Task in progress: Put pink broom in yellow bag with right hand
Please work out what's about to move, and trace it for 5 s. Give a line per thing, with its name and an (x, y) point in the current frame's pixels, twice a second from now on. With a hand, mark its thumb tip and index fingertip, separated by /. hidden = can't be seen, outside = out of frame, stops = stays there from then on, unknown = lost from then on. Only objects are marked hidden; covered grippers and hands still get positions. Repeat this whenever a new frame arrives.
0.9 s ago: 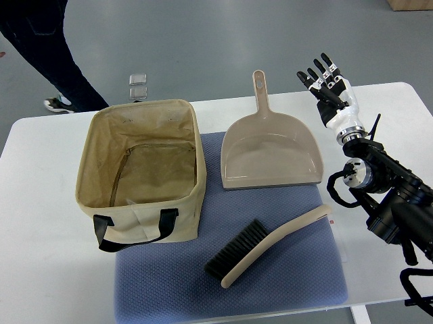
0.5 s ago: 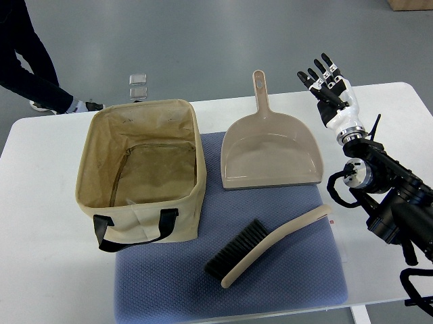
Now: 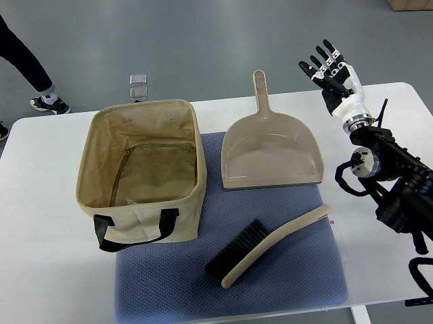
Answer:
pink hand broom with black bristles: (262, 247) (262, 247) (262, 247) (262, 247) (262, 247) (262, 247) (262, 247) (262, 247) (266, 237) (274, 184) (252, 100)
white and black robot right hand: (300, 64)/(325, 41) (289, 51)/(311, 5) (266, 58)/(269, 0) (284, 126)/(266, 81) (303, 193)/(263, 162) (314, 233)/(266, 212) (315, 233)/(277, 215) (309, 227)/(288, 218) (310, 210)/(294, 202) (321, 153)/(306, 146) (312, 68)/(296, 59)

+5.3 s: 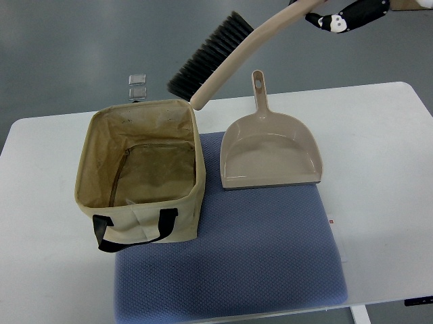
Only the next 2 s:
pink hand broom with black bristles: (238, 49) (166, 118) (143, 168) (154, 174) (154, 174)
white and black robot right hand: (306, 17)/(290, 6) (213, 87)/(197, 79) (175, 140)/(152, 128) (192, 126)/(163, 96) (213, 90)/(191, 45)

